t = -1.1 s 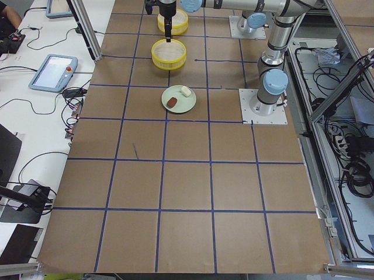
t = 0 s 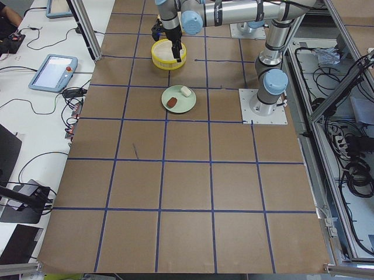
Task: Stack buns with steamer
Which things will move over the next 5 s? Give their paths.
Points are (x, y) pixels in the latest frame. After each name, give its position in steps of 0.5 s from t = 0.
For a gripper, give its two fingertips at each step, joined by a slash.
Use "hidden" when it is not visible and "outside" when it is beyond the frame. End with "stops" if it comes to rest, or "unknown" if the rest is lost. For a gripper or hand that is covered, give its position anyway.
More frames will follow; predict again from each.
yellow steamer basket: (173, 22) (173, 22) (173, 22) (173, 22) (173, 22) (173, 22) (173, 22) (172, 15) (167, 13) (163, 18) (165, 28)
left gripper: (179, 62)/(178, 59) (178, 79)/(179, 77) (178, 90)/(179, 88) (177, 88)/(179, 86) (177, 86)/(179, 83) (172, 68)/(174, 66) (167, 48)/(168, 45) (167, 51)/(168, 49) (166, 68)/(167, 65) (165, 87)/(166, 84) (167, 94)/(169, 90)
right gripper: outside outside outside outside (173, 13)/(173, 9) (173, 13)/(173, 10) (174, 12)/(174, 10) (172, 7)/(172, 4) (169, 5)/(169, 2) (168, 10)/(168, 8) (170, 20)/(170, 17)

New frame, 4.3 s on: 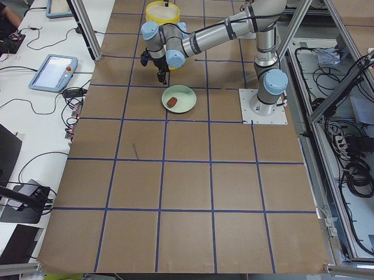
brown bun: (172, 102) (172, 102) (172, 102) (171, 98) (169, 78) (167, 64) hidden (170, 50) (172, 49) stops
yellow steamer basket: (162, 14) (164, 24) (166, 34) (168, 42) (168, 45) stops
left gripper: (164, 84)/(165, 81) (166, 91)/(168, 88) (169, 99)/(172, 95) (171, 100)/(173, 96) (168, 81)/(170, 77) (165, 61)/(168, 58) (165, 49)/(167, 45) (166, 46)/(168, 42) (167, 40)/(169, 37) stops
right gripper: (167, 6)/(167, 4) (169, 16)/(169, 14) (172, 26)/(172, 23) (174, 34)/(174, 31) (173, 35)/(173, 32) (173, 35)/(173, 32) (172, 33)/(172, 29) outside outside outside outside

